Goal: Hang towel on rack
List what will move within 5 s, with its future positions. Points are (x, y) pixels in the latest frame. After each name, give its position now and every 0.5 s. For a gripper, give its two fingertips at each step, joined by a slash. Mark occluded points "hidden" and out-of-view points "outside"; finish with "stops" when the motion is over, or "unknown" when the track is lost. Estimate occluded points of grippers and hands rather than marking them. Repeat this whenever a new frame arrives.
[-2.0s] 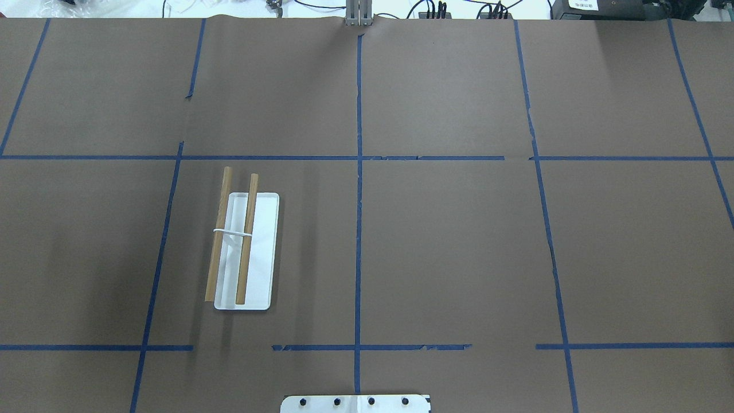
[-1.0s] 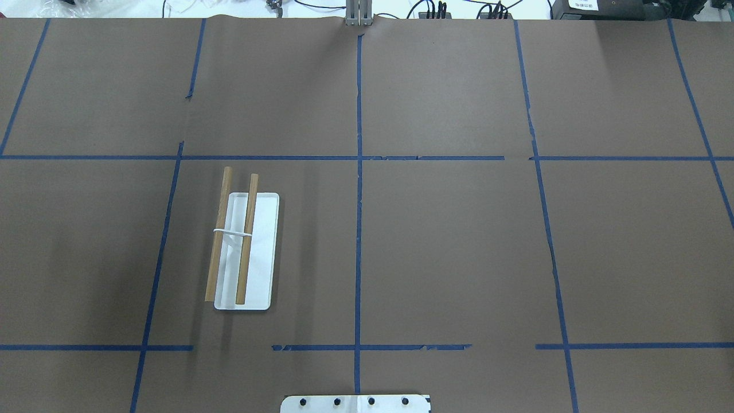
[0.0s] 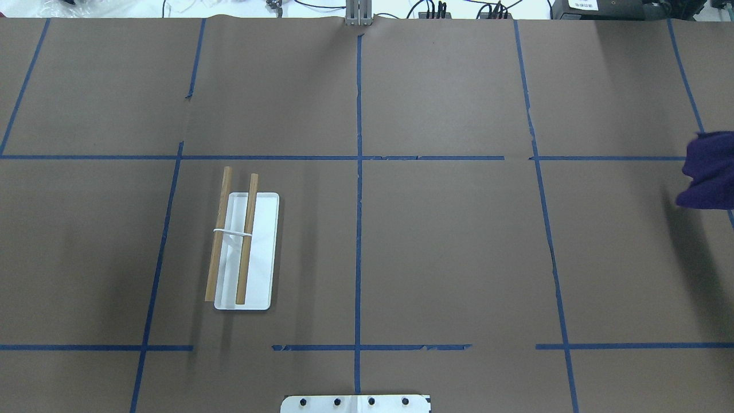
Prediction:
purple towel: (718, 170) (636, 125) (500, 143) (420, 180) (383, 186) (354, 188) (348, 191) (347, 193) (351, 191) (350, 189) (348, 185)
robot's left gripper: outside outside outside (105, 105)/(135, 83) (225, 124)/(254, 84) (284, 138)/(310, 93) (317, 160)/(344, 113) (329, 160)/(353, 117) (343, 145)/(348, 137) (345, 141)/(346, 140) (343, 142)/(343, 141)
robot's right gripper: outside (720, 54)/(721, 54) (543, 87)/(544, 88) (416, 124)/(417, 125) (361, 128)/(362, 129) (341, 132)/(342, 133) (332, 142)/(333, 143) (331, 144)/(332, 144) (330, 144)/(331, 145) (326, 142)/(335, 146) (328, 139)/(347, 147)

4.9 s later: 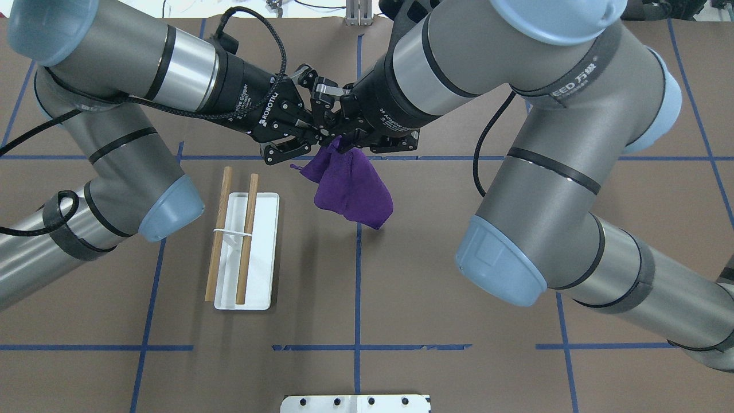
purple towel: (350, 186) (342, 185) (335, 187) (292, 211) (250, 228) (215, 226) (209, 225) (218, 228) (239, 233) stops
robot's left gripper: (344, 141)/(345, 140) (338, 140)/(339, 139) (322, 148)/(322, 146) (261, 192)/(262, 191) (191, 216)/(192, 215) (138, 218)/(139, 218) (127, 222)/(128, 222) (119, 225)/(128, 221) (96, 221)/(131, 209) (63, 207)/(98, 208) outside
robot's right gripper: (324, 138)/(341, 145) (359, 147)/(389, 161) (434, 125)/(475, 150) (496, 107)/(544, 136) (504, 106)/(553, 134) (508, 106)/(556, 135) (514, 102)/(562, 131) (524, 95)/(572, 126) (547, 92)/(594, 122) (657, 119)/(706, 129) outside

